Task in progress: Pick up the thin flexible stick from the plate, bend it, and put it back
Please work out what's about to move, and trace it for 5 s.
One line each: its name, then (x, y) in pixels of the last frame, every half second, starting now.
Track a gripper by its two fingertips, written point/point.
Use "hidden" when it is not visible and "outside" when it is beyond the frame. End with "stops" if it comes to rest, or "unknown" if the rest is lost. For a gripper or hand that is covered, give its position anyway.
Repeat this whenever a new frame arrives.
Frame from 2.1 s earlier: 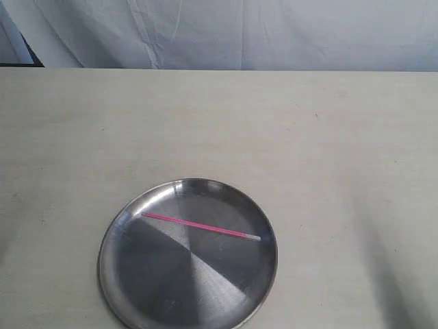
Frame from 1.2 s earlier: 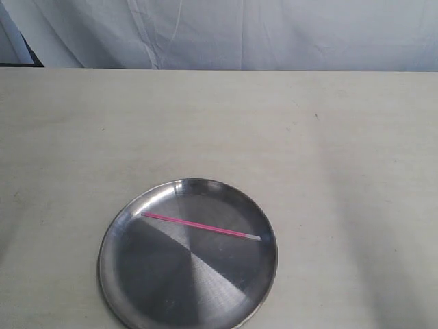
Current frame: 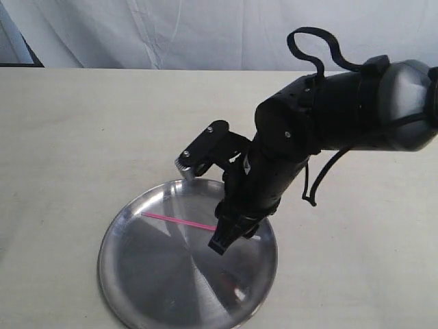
thin pink glow stick: (201, 226) (201, 226) (200, 224) (195, 216) (166, 204) (107, 247) (74, 203) (53, 223) (31, 263) (15, 286) (9, 283)
robot's left gripper: outside outside outside outside outside outside (12, 213)/(11, 215) (11, 194)/outside (7, 205)/(6, 206) (14, 214)/(14, 215) (13, 214)/(12, 215)
robot's right gripper: (227, 232)/(243, 206) (223, 237)/(235, 217) (229, 251)/(232, 246) (217, 229)/(218, 228) (194, 221)/(195, 220) (138, 295)/(140, 293) (106, 255)/(107, 253) (85, 271)/(87, 269) outside (44, 320)/(45, 319) (36, 279)/(77, 239)

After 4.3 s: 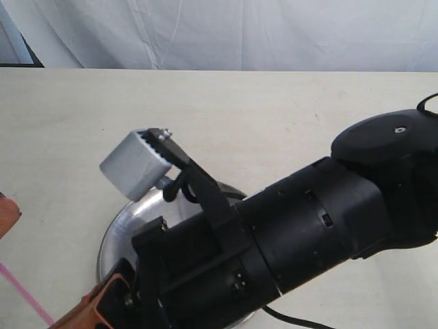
thin pink glow stick: (18, 286) (12, 284) (6, 282) (3, 277) (2, 269) (3, 265) (55, 256) (101, 246) (109, 228) (114, 219) (131, 195)
robot's left gripper: (13, 210)/(13, 211) (13, 214)/(13, 215) (13, 215)/(12, 216) (11, 216)/(10, 217) (16, 214)/(16, 214) (21, 218)/(21, 219) (66, 216)/(66, 217) (131, 217)/(132, 218) (134, 190)/(135, 191) (128, 173)/(129, 174) (121, 155)/(121, 157)
robot's right gripper: outside (44, 300)/(82, 261) outside/(39, 271) outside (5, 303)/(7, 300) (14, 307)/(17, 304) (79, 289)/(82, 286) (125, 286)/(127, 284) (134, 271)/(136, 269) (141, 267)/(143, 265) (139, 265)/(141, 263)

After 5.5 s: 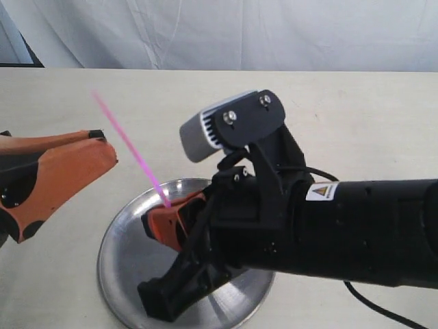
thin pink glow stick: (147, 171) (112, 185) (92, 193) (90, 181) (86, 171) (111, 174) (176, 156) (188, 191) (196, 224) (192, 246) (188, 264)
robot's left gripper: (115, 143)/(118, 153) (106, 121)/(111, 145) (130, 152)/(130, 153) (122, 128)/(123, 130) (123, 128)/(123, 129) (132, 142)/(133, 143) (133, 146)/(140, 163) (139, 170)/(139, 170) (56, 103)/(56, 104) outside outside
robot's right gripper: (148, 220)/(150, 218) (115, 209)/(117, 208) (92, 259)/(95, 256) (92, 268)/(120, 229) (116, 228)/(118, 225) (118, 241)/(120, 238) (192, 217)/(194, 215) (201, 227)/(203, 225) (213, 275)/(215, 274) (211, 276)/(216, 270) (198, 272)/(219, 255)

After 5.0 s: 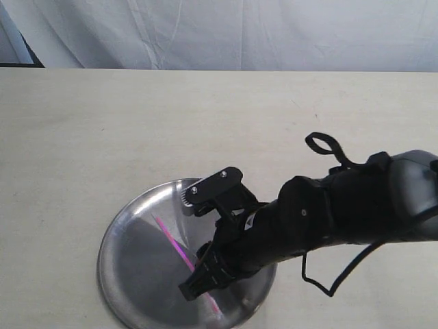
robot's left gripper: outside outside outside outside outside outside/(0, 193) (4, 195)/(4, 195) stops
robot's right gripper: (198, 272)/(219, 255) (195, 159)/(195, 159) (211, 123)/(211, 123) (213, 126)/(213, 126) (217, 100)/(217, 100) (234, 104)/(234, 104) outside outside stops

